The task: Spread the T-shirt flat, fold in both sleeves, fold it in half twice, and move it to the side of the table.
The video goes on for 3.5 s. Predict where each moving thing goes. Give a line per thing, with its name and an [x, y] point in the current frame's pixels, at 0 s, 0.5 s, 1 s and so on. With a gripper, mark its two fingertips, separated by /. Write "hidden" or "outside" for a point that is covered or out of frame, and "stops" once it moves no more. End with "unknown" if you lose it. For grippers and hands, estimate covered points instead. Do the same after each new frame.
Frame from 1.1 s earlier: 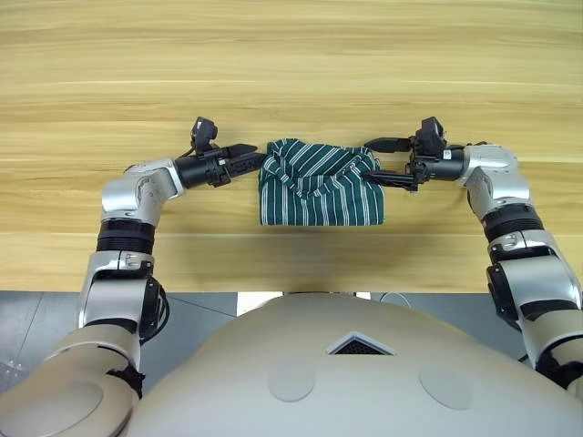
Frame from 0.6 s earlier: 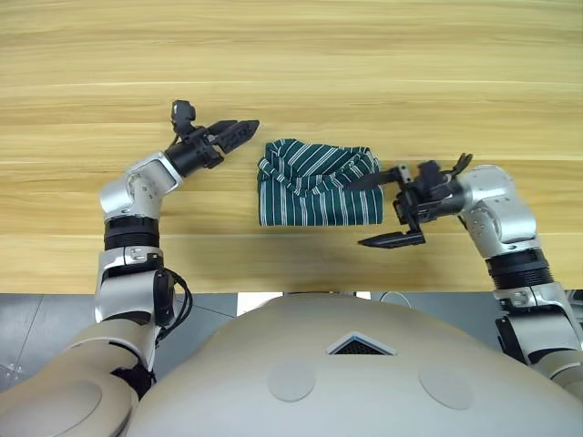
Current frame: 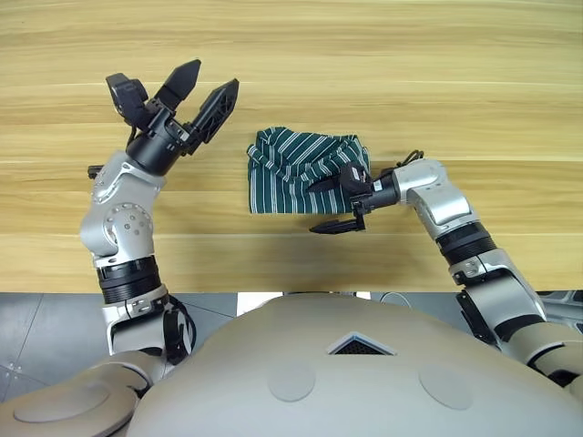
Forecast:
green striped T-shirt: [308, 173] [311, 170] [312, 166] [384, 154] [457, 142] [515, 131] stops
left gripper: [200, 60]/[238, 79] [211, 82]/[243, 100] [211, 87]/[241, 106] [211, 88]/[243, 109] [211, 89]/[244, 112] [199, 86]/[238, 109] [136, 69]/[200, 79] [139, 68]/[205, 79]
right gripper: [306, 189]/[309, 229] [308, 151]/[302, 184] [302, 156]/[310, 206] [383, 137]/[373, 174] [464, 119]/[436, 142] [523, 95]/[477, 107] [491, 48]/[433, 60] [496, 49]/[439, 59]

